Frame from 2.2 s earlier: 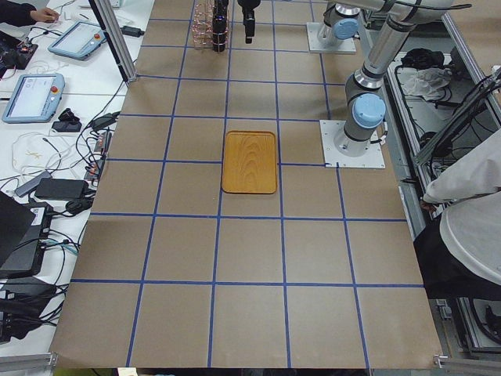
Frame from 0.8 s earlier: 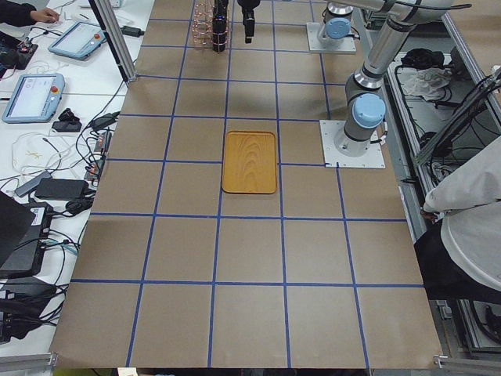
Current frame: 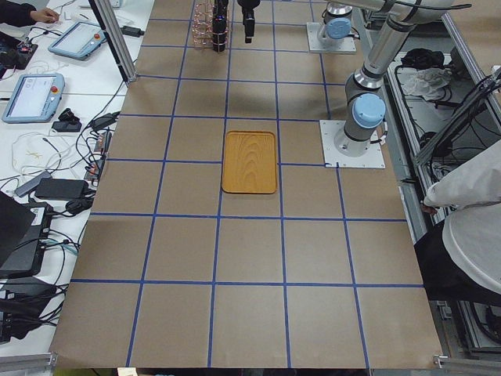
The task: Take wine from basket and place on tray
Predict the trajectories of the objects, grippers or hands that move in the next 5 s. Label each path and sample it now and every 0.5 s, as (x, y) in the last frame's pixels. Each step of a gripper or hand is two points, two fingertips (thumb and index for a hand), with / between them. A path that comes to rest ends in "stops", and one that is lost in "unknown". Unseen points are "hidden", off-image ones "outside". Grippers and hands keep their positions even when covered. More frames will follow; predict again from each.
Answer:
dark wine bottle: (221, 24) (221, 24) (221, 23) (222, 16) (224, 4) (234, 13) (240, 36) (240, 59) (240, 63) stops
human hand on the right: (425, 204)/(421, 207) (426, 206)/(422, 209) (425, 207)/(421, 210) (424, 209)/(420, 212) (423, 213)/(418, 216) (427, 218)/(423, 220) (431, 219)/(427, 222) (432, 216)/(428, 219) stops
robot's right gripper: outside outside outside outside outside outside (243, 16)/(244, 12) (242, 41)/(243, 36) (241, 48)/(242, 43) (241, 46)/(243, 39) (229, 22)/(231, 10)

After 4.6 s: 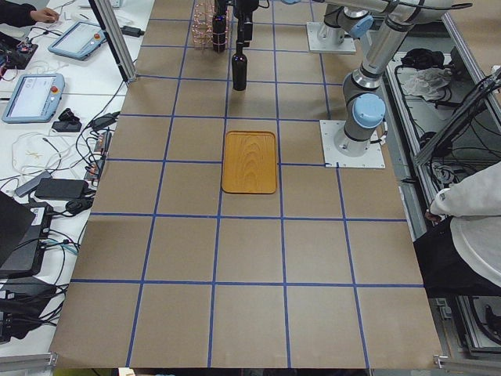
dark wine bottle: (240, 67) (240, 67) (240, 67) (240, 67) (240, 67) (240, 67) (240, 67) (240, 68) (240, 70) (240, 71) (243, 87)
human hand on the left: (55, 13)/(59, 18) (55, 13)/(59, 18) (55, 13)/(59, 18) (54, 12)/(58, 16) (53, 10)/(56, 14) (52, 13)/(55, 16) (51, 15)/(54, 19) (50, 16)/(53, 21) stops
human hand on the right: (430, 212)/(426, 215) (430, 213)/(427, 216) (431, 214)/(427, 218) (431, 201)/(427, 205) (431, 184)/(427, 187) (425, 164)/(421, 167) (420, 144)/(415, 147) (425, 144)/(420, 147) (435, 156)/(431, 160) (446, 169)/(442, 172) outside
robot's left gripper: (246, 46)/(244, 29) (246, 46)/(244, 29) (245, 48)/(243, 31) (229, 50)/(228, 33) (227, 48)/(226, 31) (239, 42)/(238, 26) (243, 44)/(242, 29) (242, 49)/(241, 35) (241, 51)/(241, 41) (240, 49)/(240, 44) (243, 69)/(243, 64)
robot's right gripper: (241, 45)/(242, 36) (229, 16)/(230, 3) outside outside outside outside outside stops

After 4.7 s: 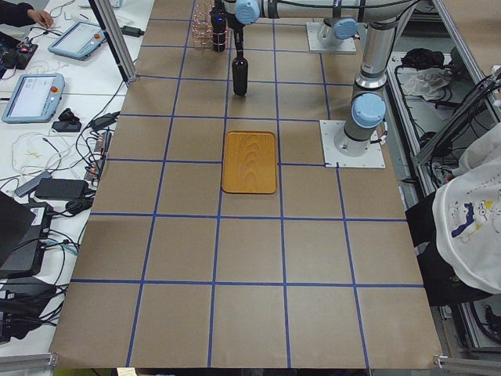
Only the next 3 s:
dark wine bottle: (240, 72) (246, 98) (251, 123) (255, 143) stops
human hand on the left: (49, 18)/(51, 25) (52, 17)/(55, 23) stops
robot's left gripper: (242, 55)/(242, 50) (244, 81)/(244, 76) (253, 118)/(253, 112) (257, 126)/(257, 119) (255, 128)/(256, 115) (245, 102)/(247, 86) (239, 53)/(236, 37)

